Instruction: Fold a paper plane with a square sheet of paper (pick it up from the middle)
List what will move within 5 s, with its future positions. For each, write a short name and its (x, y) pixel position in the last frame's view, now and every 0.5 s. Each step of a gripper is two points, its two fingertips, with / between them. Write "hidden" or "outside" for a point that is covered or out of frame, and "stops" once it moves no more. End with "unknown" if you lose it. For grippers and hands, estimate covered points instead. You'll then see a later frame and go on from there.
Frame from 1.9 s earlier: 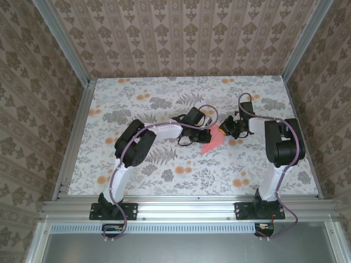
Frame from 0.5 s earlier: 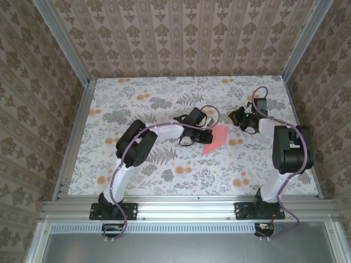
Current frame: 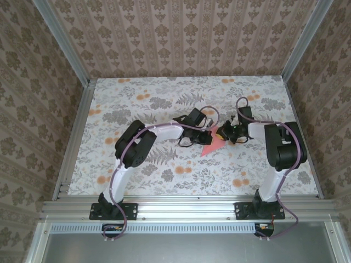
pink folded paper: (214, 140) (203, 146) (201, 146) (199, 146) (199, 145) (199, 145) (199, 145) (198, 144) (197, 143) stops
robot's left gripper: (210, 143)/(210, 143) (193, 145)/(195, 145) (194, 144)/(196, 143) (195, 156)/(195, 156) (195, 156)/(195, 156) (195, 156)/(195, 156) (194, 164)/(194, 164) (192, 162)/(192, 162) (194, 158)/(194, 158) stops
robot's right gripper: (216, 134)/(216, 134) (204, 140)/(204, 140) (200, 141)/(200, 141) (200, 139)/(200, 139) (197, 146)/(197, 146) (197, 151)/(197, 151) (197, 151)/(197, 151) (197, 150)/(197, 151) (196, 150)/(196, 150) (197, 145)/(197, 145) (199, 137)/(200, 138)

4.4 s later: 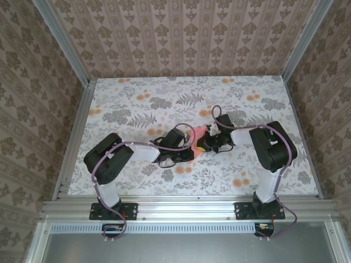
robot's left gripper: (193, 158)/(193, 158) (192, 157)/(192, 157) (192, 157)/(192, 157) (192, 152)/(193, 151) (194, 151)/(194, 151) (194, 151)/(194, 151) (194, 152)/(194, 152) (193, 152)/(195, 152) (181, 142)/(192, 140) (174, 149)/(185, 145) (179, 149)/(186, 146)
robot's right gripper: (196, 147)/(196, 147) (200, 138)/(200, 139) (208, 124)/(208, 124) (200, 137)/(200, 137) (197, 143)/(197, 144) (196, 138)/(196, 138) (200, 131)/(201, 132) (206, 124)/(207, 125) (205, 131)/(211, 134) (195, 140)/(202, 144) (192, 141)/(196, 144)

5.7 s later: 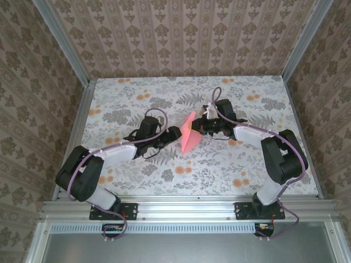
pink folded paper: (190, 134) (186, 117) (184, 114) (182, 117) (172, 121) (174, 132) (179, 138) (175, 130) (178, 140) (179, 139) (180, 138)
robot's left gripper: (171, 140)/(180, 134) (177, 129)/(181, 124) (178, 122)/(180, 119) (178, 124)/(178, 124) (167, 124)/(167, 124) (174, 137)/(174, 137) (181, 139)/(181, 139) (173, 135)/(173, 135) (180, 143)/(183, 144) (179, 136)/(190, 136) (158, 143)/(169, 138)
robot's right gripper: (189, 128)/(189, 128) (185, 113)/(185, 113) (185, 110)/(185, 110) (189, 110)/(189, 115) (205, 116)/(215, 121) (224, 119)/(236, 125) (230, 121)/(242, 127) (230, 122)/(241, 128) (230, 122)/(241, 128) (226, 124)/(236, 129) (186, 133)/(197, 133)

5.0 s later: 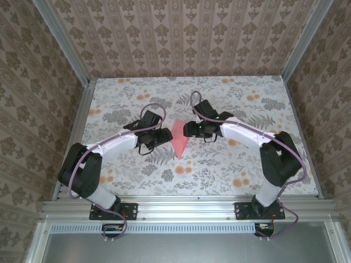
pink folded paper: (180, 138) (179, 138) (181, 137) (182, 137) (183, 137) (183, 139) (183, 140) (182, 140) (184, 139) (186, 139) (187, 140)
robot's left gripper: (158, 143)/(169, 138) (157, 144)/(168, 138) (162, 145)/(172, 138) (170, 145)/(176, 140) (177, 140)/(179, 138) (177, 141)/(177, 141) (177, 141)/(177, 141) (177, 142)/(181, 140) (179, 146)/(181, 145) (179, 147)/(179, 147) (179, 149)/(179, 149)
robot's right gripper: (187, 132)/(197, 133) (182, 142)/(190, 141) (185, 146)/(192, 145) (187, 146)/(192, 145) (188, 145)/(192, 145) (188, 136)/(192, 136) (186, 141)/(188, 141) (186, 144)/(188, 144) (186, 143)/(188, 143) (192, 136)/(195, 138) (186, 129)/(191, 136)

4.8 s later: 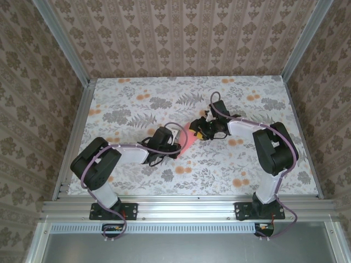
robot's left gripper: (179, 148)/(179, 148) (180, 149)/(180, 150) (178, 149)/(179, 149) (177, 149)/(180, 151) (177, 153)/(179, 153) (179, 153)/(179, 153) (180, 152)/(180, 152) (179, 151)/(179, 151) (172, 148)/(181, 150) (169, 148)/(176, 147) (168, 144)/(174, 142)
robot's right gripper: (189, 130)/(194, 135) (182, 135)/(188, 142) (183, 139)/(186, 142) (185, 140)/(186, 140) (187, 138)/(188, 138) (185, 136)/(188, 139) (183, 139)/(187, 143) (186, 142)/(187, 143) (185, 140)/(185, 140) (183, 146)/(183, 146) (181, 146)/(182, 146)

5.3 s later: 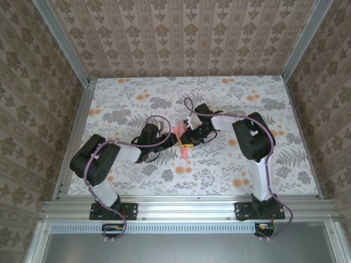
robot's left gripper: (171, 140)/(176, 138) (170, 141)/(175, 139) (175, 148)/(181, 147) (179, 148)/(182, 147) (180, 149)/(180, 149) (180, 149)/(180, 149) (179, 149)/(181, 149) (171, 149)/(177, 149) (164, 140)/(167, 138) (169, 135)/(170, 134) (170, 134)/(170, 134)
robot's right gripper: (180, 145)/(182, 146) (181, 142)/(181, 143) (182, 140)/(182, 141) (180, 138)/(181, 138) (180, 134)/(183, 136) (180, 134)/(183, 136) (181, 137)/(181, 137) (179, 137)/(179, 137) (176, 139)/(177, 139) (175, 139)/(175, 139) (176, 143)/(176, 143)

